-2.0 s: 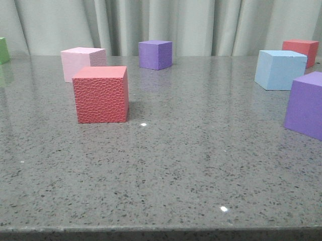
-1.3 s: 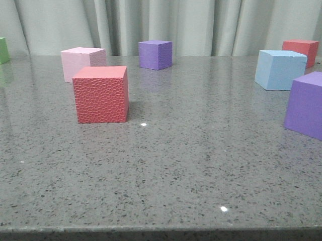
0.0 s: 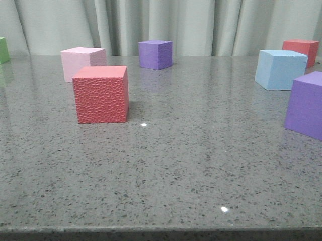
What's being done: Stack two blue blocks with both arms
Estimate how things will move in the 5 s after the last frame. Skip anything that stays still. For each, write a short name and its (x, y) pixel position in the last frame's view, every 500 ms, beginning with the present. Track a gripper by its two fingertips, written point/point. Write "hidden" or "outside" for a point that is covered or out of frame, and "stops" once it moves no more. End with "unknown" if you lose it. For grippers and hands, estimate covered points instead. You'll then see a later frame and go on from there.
light blue block: (281, 70) (281, 70) (281, 70) (281, 70) (281, 70) (281, 70) (281, 70) (282, 69) (286, 69) (268, 41) (197, 25)
robot's right gripper: outside outside outside outside outside (292, 1)/outside (268, 42)/(305, 46) (262, 64)/(297, 69) (265, 66)/(293, 70) (254, 43)/(280, 47) (178, 18)/(204, 25)

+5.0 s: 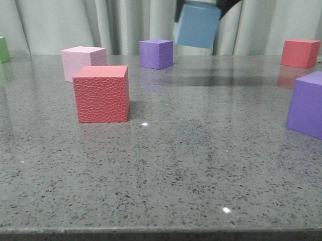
light blue block: (197, 25) (167, 57) (164, 64) (160, 69) stops
robot's right gripper: (178, 18)/(204, 25) (150, 50)/(176, 57) (147, 57)/(172, 64) (141, 54)/(174, 63) (136, 14)/(174, 24) outside outside outside outside stops

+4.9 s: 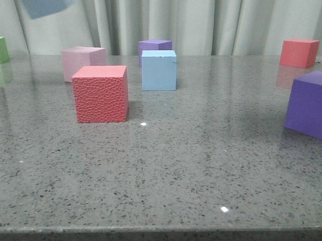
light blue block: (45, 1) (128, 25) (142, 26) (156, 31) (160, 36) stops
robot's left gripper: outside (113, 4)/outside (132, 2)/outside (132, 8)/outside outside outside outside outside outside outside outside

